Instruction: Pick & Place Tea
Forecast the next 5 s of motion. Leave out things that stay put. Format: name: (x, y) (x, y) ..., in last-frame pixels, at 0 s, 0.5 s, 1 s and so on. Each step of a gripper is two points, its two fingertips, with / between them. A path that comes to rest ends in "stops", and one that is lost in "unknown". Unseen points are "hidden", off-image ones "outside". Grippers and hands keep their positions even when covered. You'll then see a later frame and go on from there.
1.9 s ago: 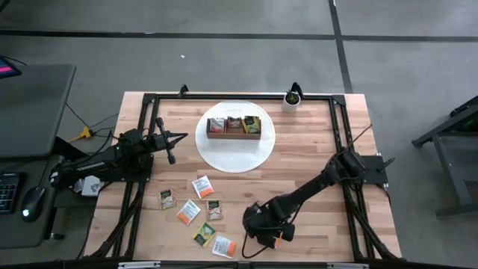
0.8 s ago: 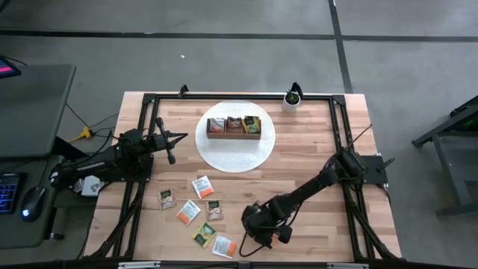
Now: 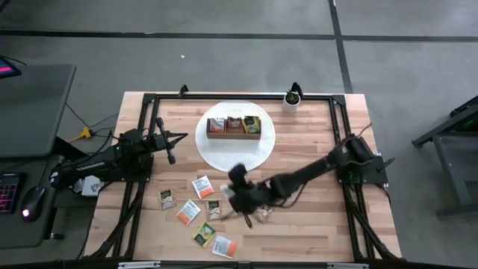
white and orange tea packet: (230, 194) (217, 140) hidden hidden hidden hidden hidden hidden hidden hidden hidden
robot's right gripper: (229, 186)/(229, 186) (218, 137)/(218, 137) (211, 116)/(211, 116) (218, 118)/(218, 118) (217, 119)/(217, 119) (218, 119)/(218, 118) (219, 118)/(220, 115) (217, 120)/(217, 117) (216, 124)/(217, 117) (213, 142)/(213, 134) (225, 190)/(221, 182)

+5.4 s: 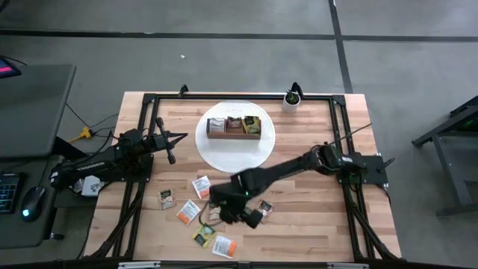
white and orange tea packet: (224, 247) (224, 247) (224, 247) (224, 247) (225, 247) (224, 249) (221, 245) (217, 238) hidden hidden hidden
robot's right gripper: (236, 223)/(228, 217) (228, 239)/(220, 234) (225, 240)/(217, 235) (223, 244)/(215, 240) (223, 244)/(215, 240) (225, 244)/(219, 239) (222, 240)/(221, 239) (214, 231)/(214, 231) (212, 213)/(212, 213) (210, 170)/(210, 170) (218, 130)/(218, 130)

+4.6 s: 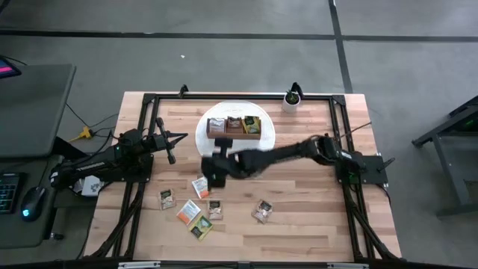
robot's right gripper: (210, 160)/(210, 160) (220, 125)/(220, 125) (216, 120)/(216, 120) (219, 116)/(219, 116) (217, 119)/(217, 119) (216, 122)/(217, 122) (216, 124)/(217, 122) (214, 126)/(217, 119) (222, 142)/(225, 135) (236, 162)/(240, 155) (246, 179)/(249, 172)

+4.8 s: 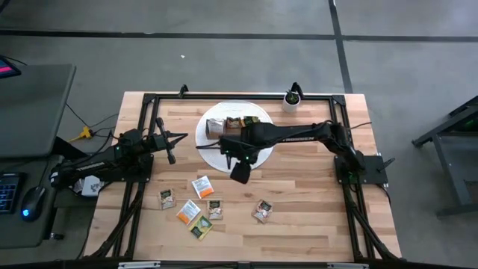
robot's right gripper: (242, 170)/(245, 163) (257, 184)/(259, 177) (271, 191)/(273, 186) (273, 198)/(275, 193) (275, 205)/(275, 199) (269, 207)/(269, 201) (262, 206)/(263, 200) stops

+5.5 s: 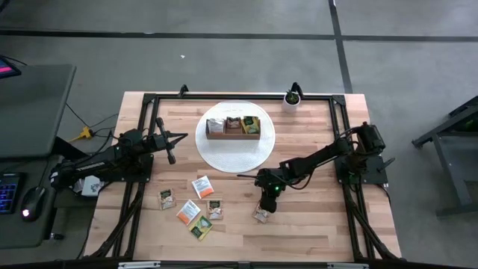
beige tea packet: (262, 211) (261, 211) (256, 200) hidden hidden hidden hidden hidden hidden (232, 128) (233, 128)
robot's right gripper: (261, 202)/(262, 201) (261, 201)/(261, 201) (255, 196)/(255, 196) (248, 171)/(248, 171) (241, 148)/(241, 148) (230, 129)/(230, 129) (230, 122)/(230, 122) (232, 127)/(232, 127) (231, 129)/(231, 124) (233, 122)/(233, 114) (245, 135)/(245, 129)

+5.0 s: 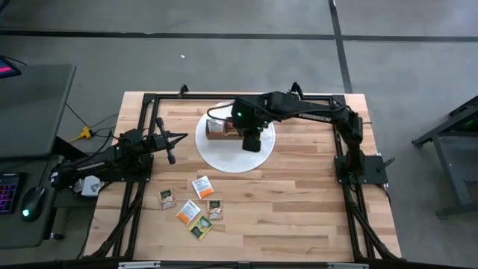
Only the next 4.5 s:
robot's right gripper: (245, 135)/(245, 129) (269, 151)/(269, 151) (287, 167)/(287, 167) (288, 162)/(288, 162) (291, 159)/(291, 159) stops

